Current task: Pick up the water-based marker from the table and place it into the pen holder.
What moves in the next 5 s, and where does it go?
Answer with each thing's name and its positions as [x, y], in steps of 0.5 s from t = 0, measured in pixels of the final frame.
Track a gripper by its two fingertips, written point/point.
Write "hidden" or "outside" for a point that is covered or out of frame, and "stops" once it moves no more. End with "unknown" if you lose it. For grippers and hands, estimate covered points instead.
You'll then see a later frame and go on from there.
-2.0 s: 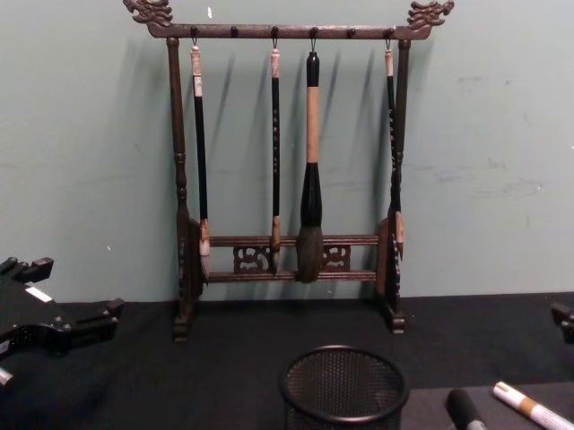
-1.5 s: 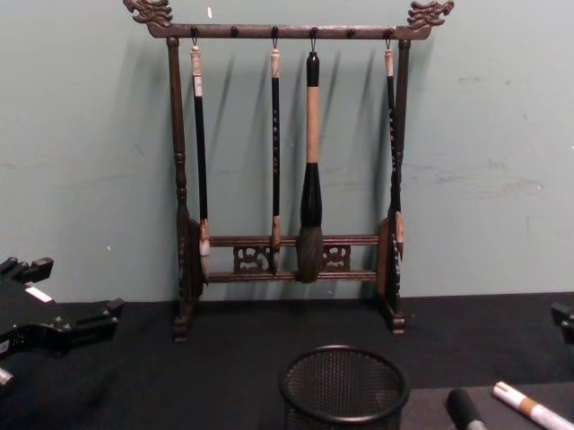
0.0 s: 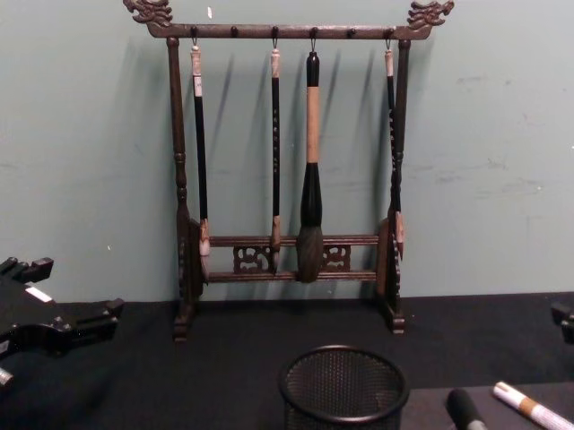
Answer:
robot's right gripper: [561, 311]/outside [536, 331]/outside [538, 381]/outside [537, 422]/outside outside outside outside stops

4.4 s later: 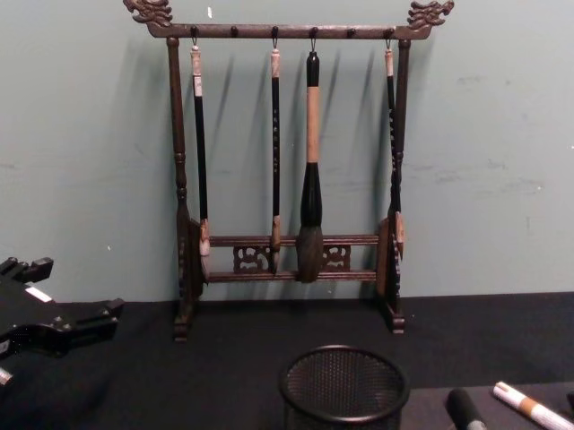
white marker with gold band: [568, 428] [568, 428] [568, 428] [564, 428] [554, 397] [540, 341] [495, 303] [401, 289] [344, 308] [324, 316] [315, 329]
robot's right gripper: outside outside outside/[571, 409] outside/[562, 417] [552, 428]/[560, 421] [543, 388]/[551, 381] [484, 259]/[495, 253] [375, 251]/[385, 245] [333, 297]/[343, 290] [311, 302]/[321, 295] [301, 321]/[312, 314]

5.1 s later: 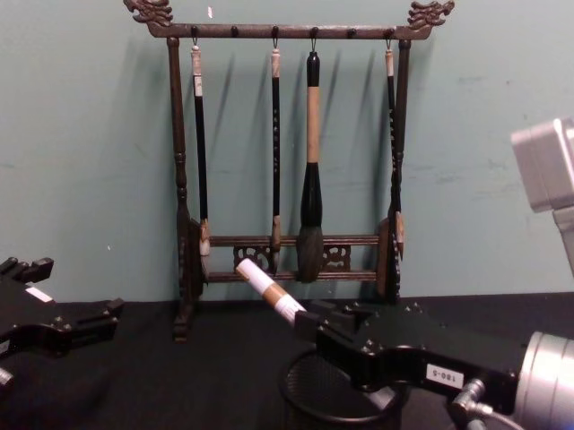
white marker with gold band: [314, 332] [326, 383] stops
robot's right gripper: [302, 321]/[312, 314] [292, 324]/[317, 307] [278, 333]/[329, 299] [325, 232]/[383, 203] [450, 270]/[511, 244] [460, 377]/[519, 346] [438, 413]/[498, 382] [432, 423]/[491, 390] [431, 428]/[490, 397] outside/[490, 402] outside/[485, 404]

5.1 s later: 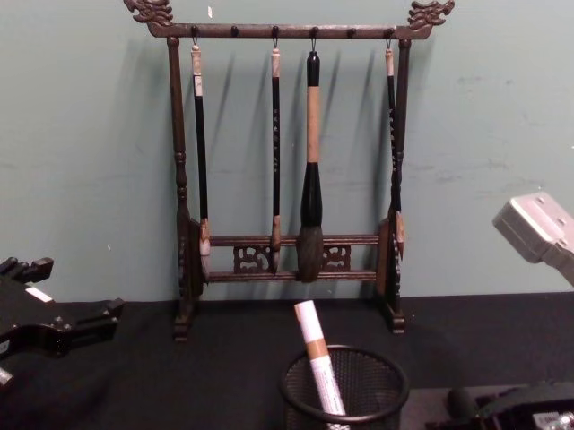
white marker with gold band: [326, 383] [326, 383] [326, 383] [326, 383] [326, 383] [326, 383] [326, 383] [334, 381] [342, 379] [344, 377] [338, 378]
black and silver marker: [483, 428] [480, 428] [460, 370] [441, 310] [422, 250] [354, 270] [333, 301] [330, 339] [327, 377] [336, 399] [362, 396]
robot's right gripper: outside/[483, 405] [450, 422]/[470, 411] [449, 410]/[464, 402] [428, 298]/[443, 292] [384, 204]/[399, 201] [319, 227]/[335, 223] [295, 255]/[311, 251] [291, 267]/[307, 263] [290, 270]/[307, 265] [274, 272]/[317, 260] [264, 268]/[330, 252]

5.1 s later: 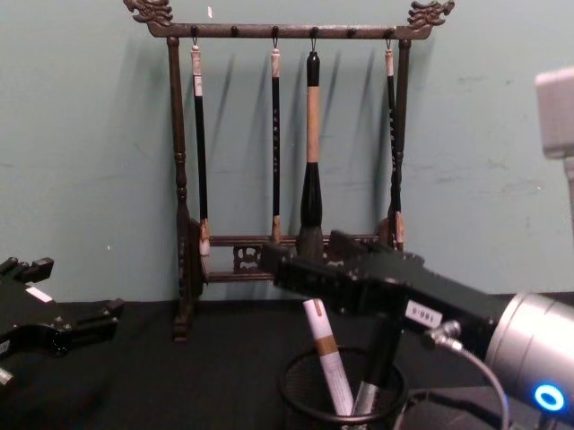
robot's right gripper: [266, 256]/[332, 241] [329, 162]/[393, 156] [471, 211]/[539, 198] [487, 328]/[555, 301] stops

